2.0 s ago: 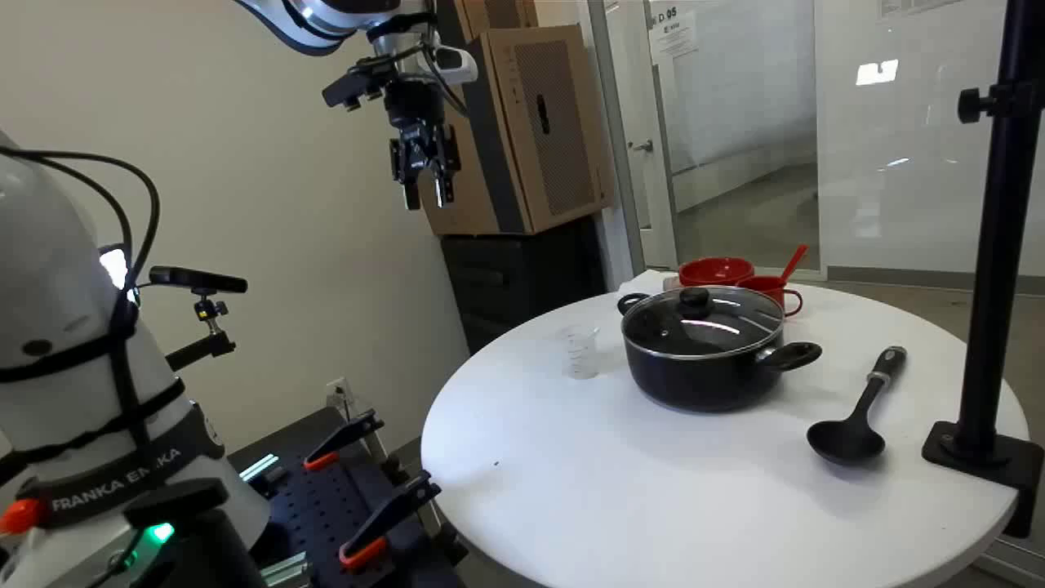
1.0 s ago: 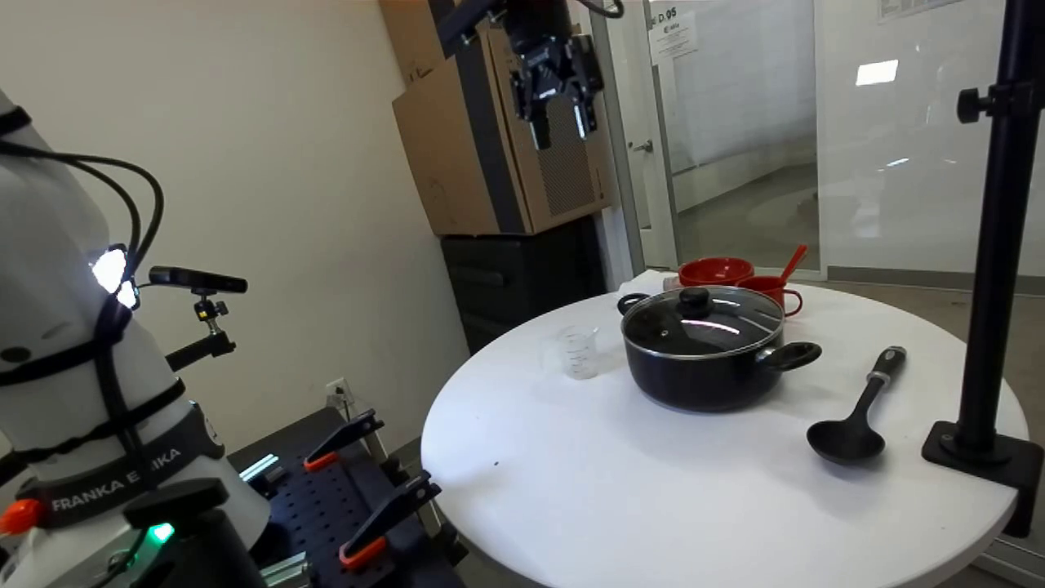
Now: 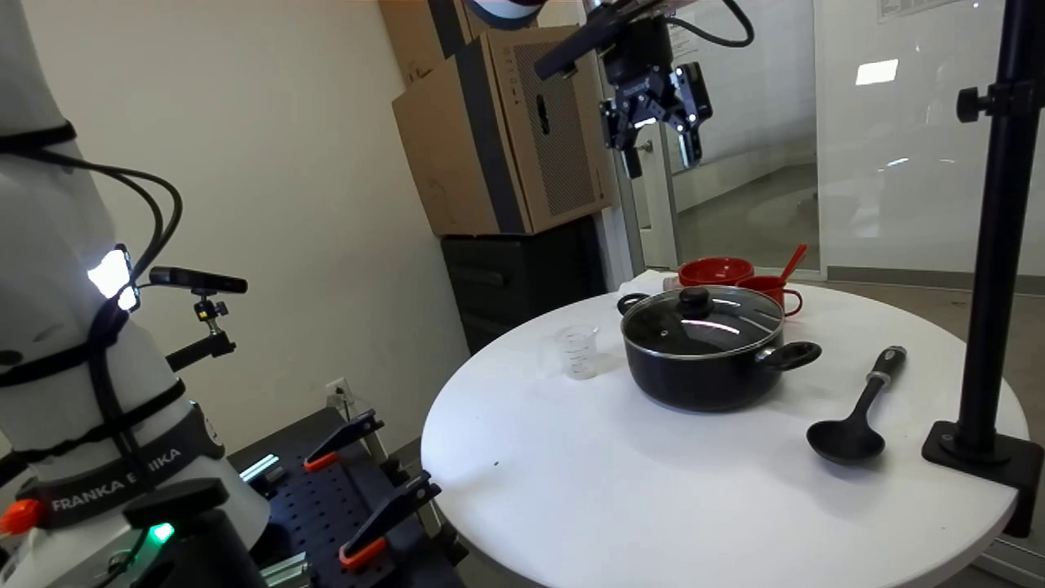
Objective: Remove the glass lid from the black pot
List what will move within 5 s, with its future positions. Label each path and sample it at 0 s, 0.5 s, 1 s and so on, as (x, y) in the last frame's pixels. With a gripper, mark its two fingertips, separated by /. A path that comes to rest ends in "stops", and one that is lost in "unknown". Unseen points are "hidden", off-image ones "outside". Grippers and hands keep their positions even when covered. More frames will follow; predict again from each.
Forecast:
gripper: (695, 167)/(641, 179) (747, 214)/(689, 221) (718, 241)/(665, 244) (718, 272)/(664, 273) (714, 296)/(665, 295) (695, 305)/(677, 304) (698, 304)/(688, 304) (717, 286)/(677, 292) (719, 291)/(664, 299) (728, 300)/(692, 304) (733, 296)/(685, 301)

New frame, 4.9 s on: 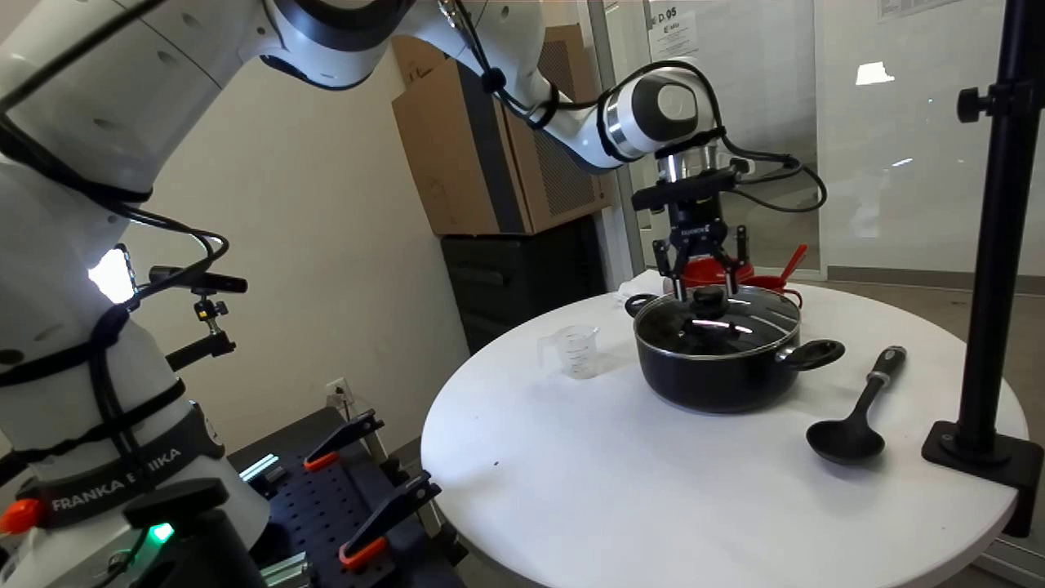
glass lid with black knob: (715, 322) (715, 322) (715, 322) (715, 322) (715, 322) (719, 319) (707, 281) (649, 274) (591, 266) (533, 269) (486, 294)
gripper: (731, 297)/(687, 302) (738, 292)/(681, 298) (742, 279)/(688, 287) (741, 272)/(685, 280) (742, 296)/(694, 301) (729, 300)/(699, 302) (716, 258)/(687, 261) (675, 191)/(648, 197) (606, 219)/(582, 224) (539, 250)/(517, 255) (492, 276)/(473, 280)

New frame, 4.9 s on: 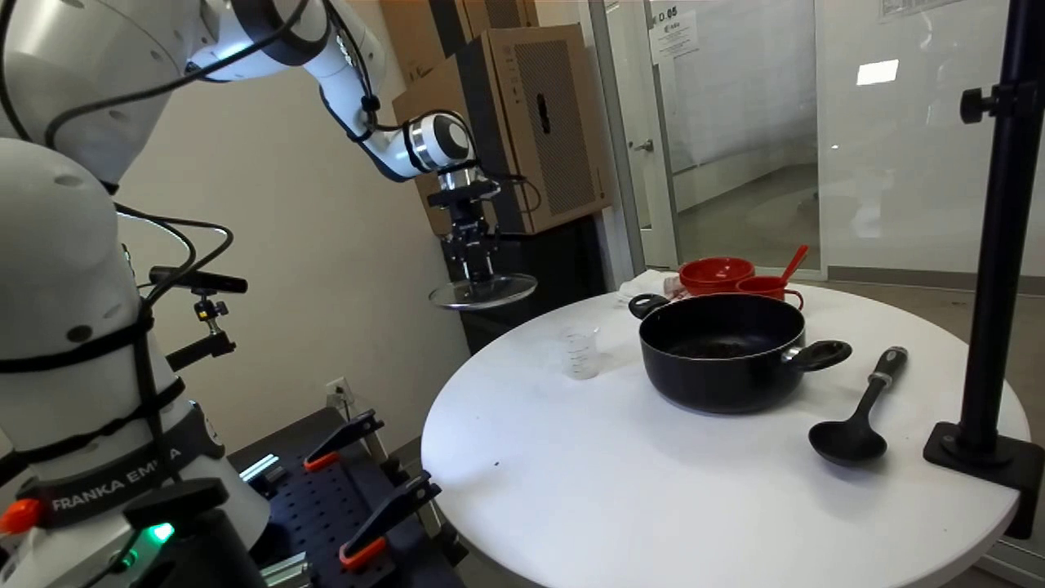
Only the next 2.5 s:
glass lid with black knob: (483, 291) (500, 316) (518, 341) (524, 347) (531, 353) (537, 358)
gripper: (492, 271)/(473, 276) (509, 307)/(490, 311) (527, 322)/(507, 326) (543, 323)/(523, 326) (545, 336)/(525, 340) (548, 335)/(523, 340)

